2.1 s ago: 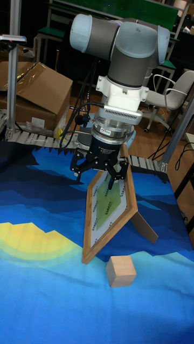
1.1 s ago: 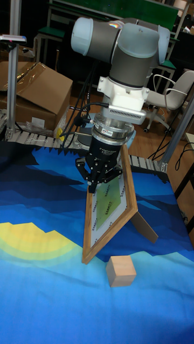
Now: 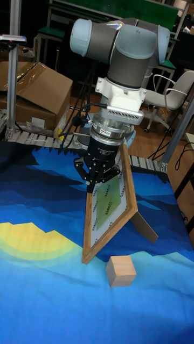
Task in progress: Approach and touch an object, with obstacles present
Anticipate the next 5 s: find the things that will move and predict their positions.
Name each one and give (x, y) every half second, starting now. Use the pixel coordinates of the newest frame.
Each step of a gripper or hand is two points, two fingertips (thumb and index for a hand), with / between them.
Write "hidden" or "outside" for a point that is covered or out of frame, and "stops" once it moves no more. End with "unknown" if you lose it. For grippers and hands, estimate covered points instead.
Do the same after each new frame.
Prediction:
black two-finger gripper: (89, 193)/(91, 193) (89, 191)/(91, 191) (88, 194)/(91, 195) (105, 187)/(107, 188) (125, 177)/(128, 178) (145, 175)/(148, 175) (159, 199)/(162, 200) (159, 226)/(162, 228) (158, 234)/(161, 235) (158, 239)/(161, 240) (157, 256)/(160, 257)

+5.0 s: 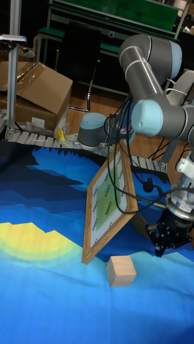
wooden cube: (121, 271) (121, 271) (121, 271) (120, 271) (117, 270) (115, 270) (114, 270) stops
black two-finger gripper: (157, 256)/(160, 257) (150, 272)/(153, 272) (144, 276)/(147, 277) (137, 278)/(140, 278) (132, 276)/(134, 277) (133, 272)/(136, 273) (135, 265)/(137, 265) (139, 242)/(142, 243) (139, 232)/(142, 233) (138, 225)/(141, 227) (137, 219)/(140, 220)
human hand on the right: outside outside outside outside outside outside outside (183, 267)/(178, 268) (173, 261)/(165, 258) (161, 254)/(150, 247) (149, 247)/(135, 236)

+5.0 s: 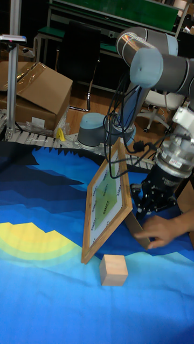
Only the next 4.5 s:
wooden picture frame with stand: (108, 201) (98, 200) (86, 199) (82, 198) (87, 199) (92, 200) (103, 200) (123, 200) (136, 196) (147, 192)
black two-finger gripper: (137, 219)/(140, 220) (134, 208)/(137, 209) (130, 194)/(133, 195) (122, 185)/(125, 186) (110, 182)/(113, 183) (97, 180)/(100, 181) (85, 180)/(88, 181) (75, 186)/(78, 187) (73, 198)/(75, 199) (71, 208)/(73, 208)
human hand on the right: (149, 247)/(135, 236) (145, 233)/(133, 224) (141, 215)/(131, 210) (140, 204)/(132, 201) (142, 203)/(135, 201) (145, 202)/(138, 200) (154, 202)/(148, 201) (174, 204)/(170, 202) (177, 218)/(178, 215) (180, 229)/(184, 225)

